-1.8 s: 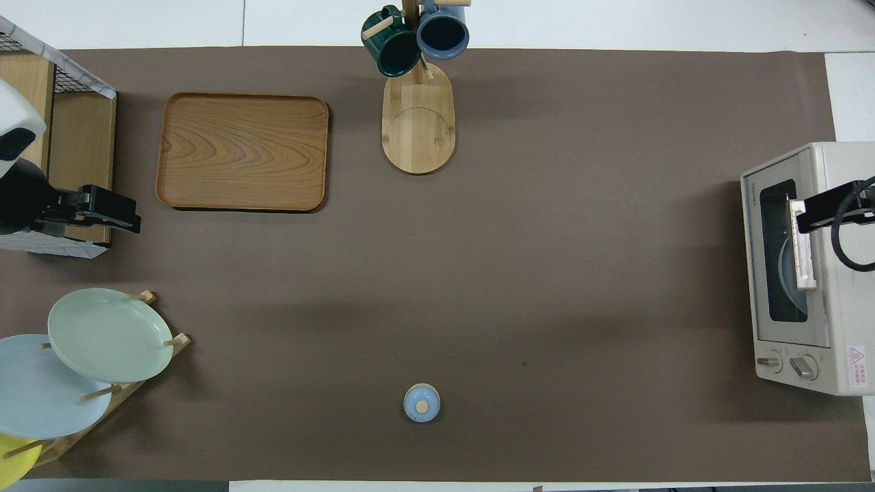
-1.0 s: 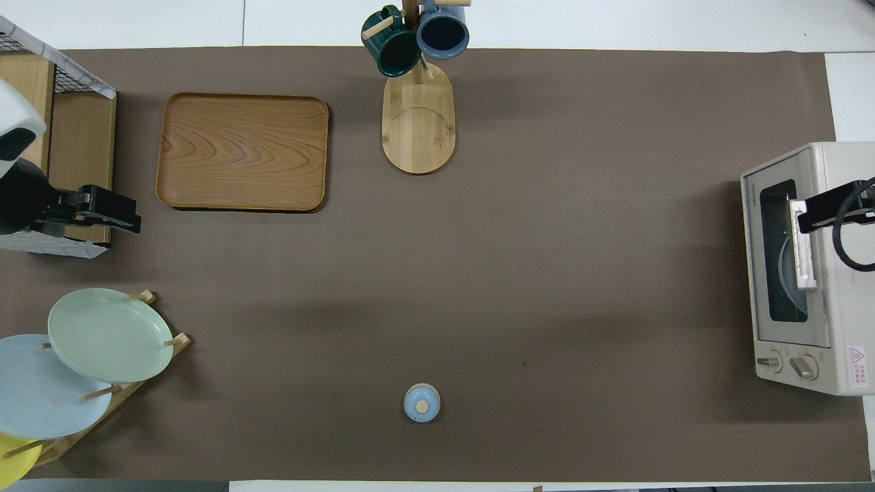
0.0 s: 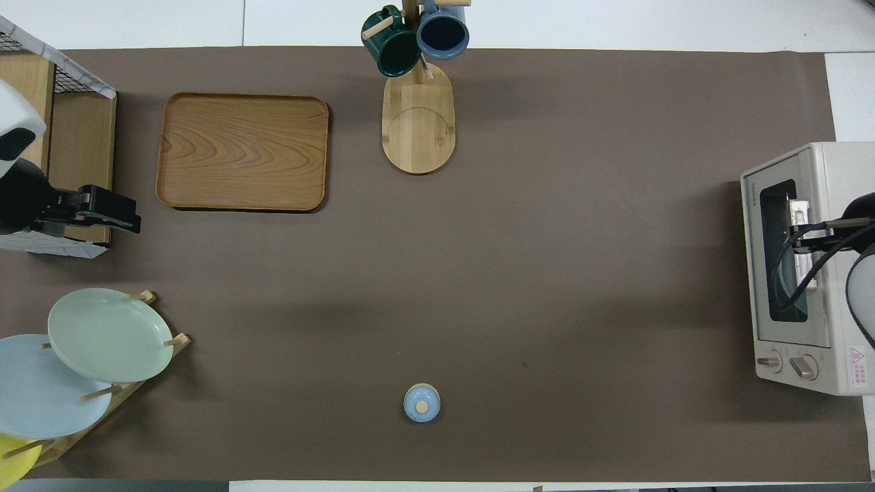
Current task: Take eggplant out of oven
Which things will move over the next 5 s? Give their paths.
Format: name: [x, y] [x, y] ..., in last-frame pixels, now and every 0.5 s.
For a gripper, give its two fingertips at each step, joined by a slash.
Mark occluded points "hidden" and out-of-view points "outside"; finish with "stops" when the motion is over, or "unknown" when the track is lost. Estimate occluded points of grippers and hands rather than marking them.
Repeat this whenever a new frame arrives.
toaster oven door: [785, 249] [785, 249] [771, 249] [722, 254] [710, 257] stops
light blue plate: [797, 269] [797, 269] hidden hidden [797, 269] [797, 269] [785, 268] [778, 268] [778, 268] [760, 264] [583, 255]
robot's right gripper: [801, 247]/[801, 247] [799, 254]/[798, 254] [753, 254]/[753, 254] [670, 256]/[670, 256] [649, 256]/[648, 255] [656, 242]/[645, 241] [722, 256]/[695, 252] [733, 269]/[707, 266] [727, 276]/[714, 275] [659, 259]/[657, 259] [518, 273]/[517, 273]

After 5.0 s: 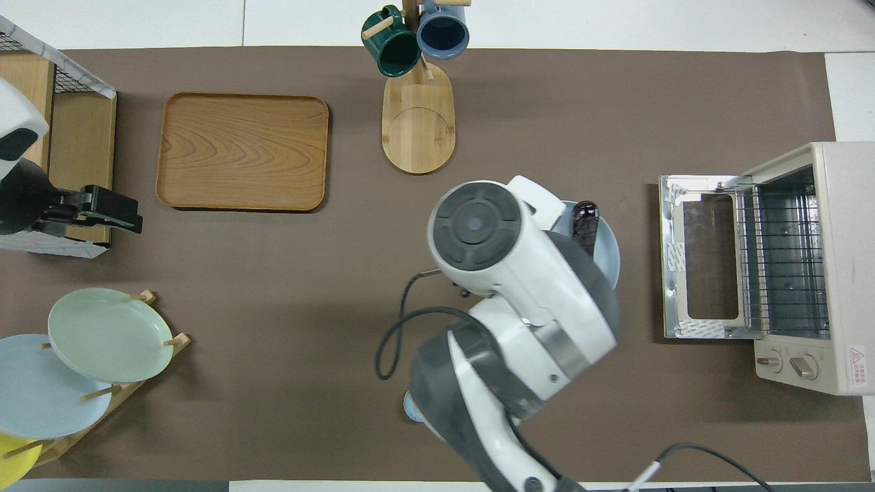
toaster oven door: [710, 257] [710, 257] [710, 257] [710, 257] [710, 257] [710, 257] [710, 257] [720, 255] [753, 251] [785, 249] [785, 249]
light blue plate: [566, 254] [448, 275] [439, 273] [432, 272] stops
dark purple eggplant: [582, 251] [469, 277] hidden hidden [429, 272] [429, 272] hidden hidden [335, 213] [239, 172] [237, 156]
robot's left gripper: [133, 223]/[61, 227] [131, 221]/[59, 225] [130, 219]/[58, 223] [229, 216]/[160, 224] [411, 248]/[355, 259] [455, 253]/[408, 264] [454, 262]/[420, 270] [435, 256]/[421, 259] [327, 186]/[311, 190] [246, 166]/[231, 168] [247, 150]/[233, 153]
robot's right gripper: [504, 273]/[502, 273] [389, 275]/[388, 275] [417, 255]/[382, 259] [552, 240]/[551, 240] [650, 257]/[650, 257] [648, 259]/[647, 259] [654, 261]/[654, 261] [661, 260]/[660, 260] [789, 248]/[789, 248] [847, 238]/[847, 238] [829, 235]/[800, 241]

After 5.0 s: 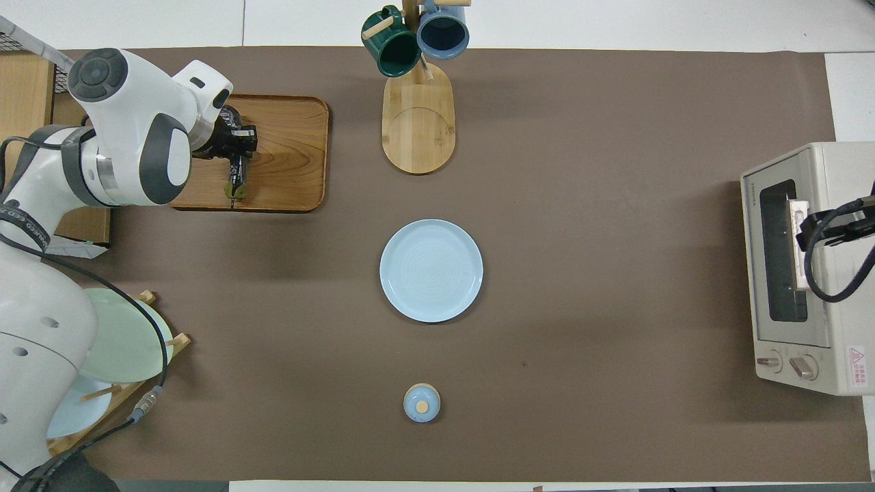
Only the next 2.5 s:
robot's left gripper: [247, 150]/[234, 153] [254, 148]/[226, 151] [212, 130]/[158, 137] [132, 179]/[61, 189] [126, 251]/[54, 260] [103, 242]/[27, 252]
robot's right gripper: [833, 234]/[796, 242] [858, 228]/[786, 241] [866, 238]/[793, 246] stops

